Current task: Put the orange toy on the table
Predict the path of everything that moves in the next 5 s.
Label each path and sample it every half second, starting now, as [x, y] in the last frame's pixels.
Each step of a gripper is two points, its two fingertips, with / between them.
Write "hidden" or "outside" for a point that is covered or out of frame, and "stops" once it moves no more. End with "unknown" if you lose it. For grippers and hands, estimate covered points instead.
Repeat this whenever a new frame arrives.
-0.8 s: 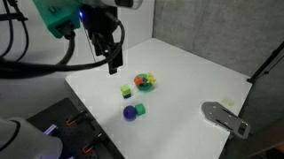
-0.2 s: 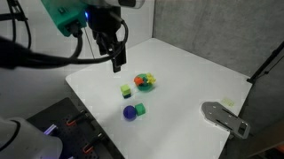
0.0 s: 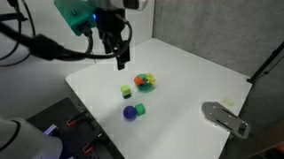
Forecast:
orange toy: [139, 81] [139, 81] [139, 81] [139, 81] [139, 81] [139, 81] [139, 81] [139, 81] [141, 81] [142, 80] [148, 83]
gripper: [120, 70]/[109, 55] [129, 62]/[120, 50] [135, 63]/[128, 53] [138, 68]/[132, 59] [138, 76]/[132, 68] [138, 78]/[133, 71] [140, 83]/[135, 76] [141, 82]/[137, 75] [141, 84]/[138, 79] [144, 81]/[142, 78] [149, 78]/[148, 75]

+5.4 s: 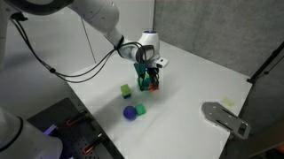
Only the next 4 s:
orange toy: [154, 88] [155, 106] [157, 134] stops
gripper: [155, 89]/[153, 86] [157, 107]/[156, 104] [158, 109]/[154, 101] [155, 103]/[150, 96] [149, 91]/[144, 84] [140, 79]/[134, 71] [135, 73]/[127, 66] [130, 64]/[122, 57] [128, 62]/[120, 54]

